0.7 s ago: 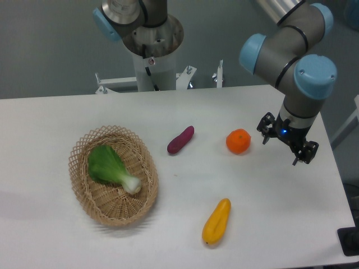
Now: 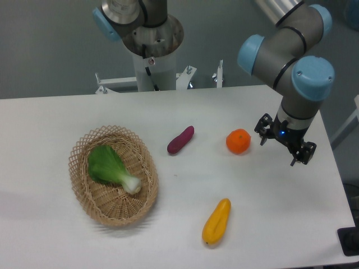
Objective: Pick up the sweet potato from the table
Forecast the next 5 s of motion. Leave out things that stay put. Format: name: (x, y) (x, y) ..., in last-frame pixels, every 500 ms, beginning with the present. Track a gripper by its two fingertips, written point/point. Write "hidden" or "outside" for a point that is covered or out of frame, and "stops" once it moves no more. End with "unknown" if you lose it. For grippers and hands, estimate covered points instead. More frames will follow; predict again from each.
purple sweet potato: (181, 140) (181, 140) (181, 140) (181, 140) (181, 140) (181, 140) (181, 140) (181, 140) (183, 142) (187, 145) (204, 146)
gripper: (292, 162)/(265, 143) (275, 162)/(248, 143) (236, 163)/(212, 144) (203, 164)/(183, 143) (190, 158)/(170, 138) (182, 153)/(163, 133) (181, 154)/(163, 135) (181, 153)/(164, 137) (173, 148)/(172, 146) (178, 152)/(177, 151) (191, 155)/(190, 154)

